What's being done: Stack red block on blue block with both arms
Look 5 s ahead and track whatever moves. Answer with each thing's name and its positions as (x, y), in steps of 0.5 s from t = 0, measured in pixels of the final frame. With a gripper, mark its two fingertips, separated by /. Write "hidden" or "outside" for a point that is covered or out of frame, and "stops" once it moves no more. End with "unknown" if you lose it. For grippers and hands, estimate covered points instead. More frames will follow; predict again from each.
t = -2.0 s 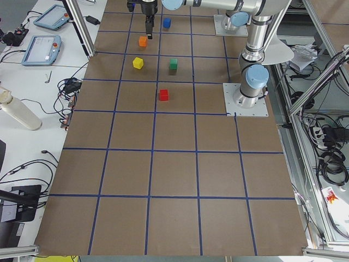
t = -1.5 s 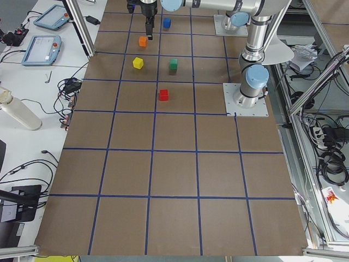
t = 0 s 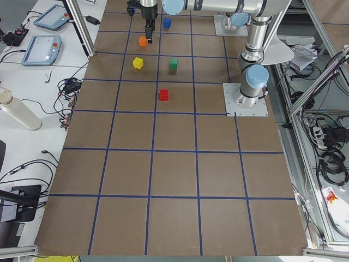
red block: (164, 95) (164, 95) (164, 95) (164, 95) (163, 96) (163, 96) (161, 84) (158, 62) (161, 45) (169, 40) (169, 44)
robot's left gripper: (150, 44)/(153, 32) (147, 64)/(150, 51) (151, 86)/(153, 74) (163, 95)/(162, 84) (166, 99)/(165, 89) (166, 101)/(165, 94) (158, 92)/(157, 86) (154, 62)/(155, 56) (164, 44)/(165, 39) (170, 43)/(170, 38) (170, 47)/(170, 42)

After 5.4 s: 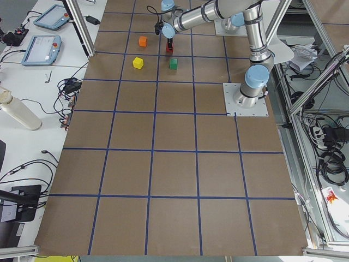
robot's left gripper: (170, 50)/(171, 45) (170, 50)/(170, 43) (167, 44)/(167, 35) (161, 45)/(162, 36) (162, 45)/(162, 34) (165, 45)/(166, 34) stops
robot's right gripper: outside outside outside outside (166, 12)/(167, 4) (170, 30)/(170, 22) (168, 41)/(168, 34) (168, 48)/(170, 41) (169, 50)/(171, 44) (168, 45)/(169, 40) (166, 26)/(167, 21)

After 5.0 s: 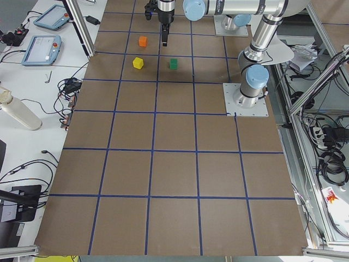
robot's right gripper: (166, 25)/(167, 20) (165, 15)/(167, 10) (167, 15)/(168, 11) (166, 17)/(167, 13) (166, 18)/(167, 14) (166, 19)/(167, 14) (164, 18)/(166, 11) (161, 5)/outside outside stops

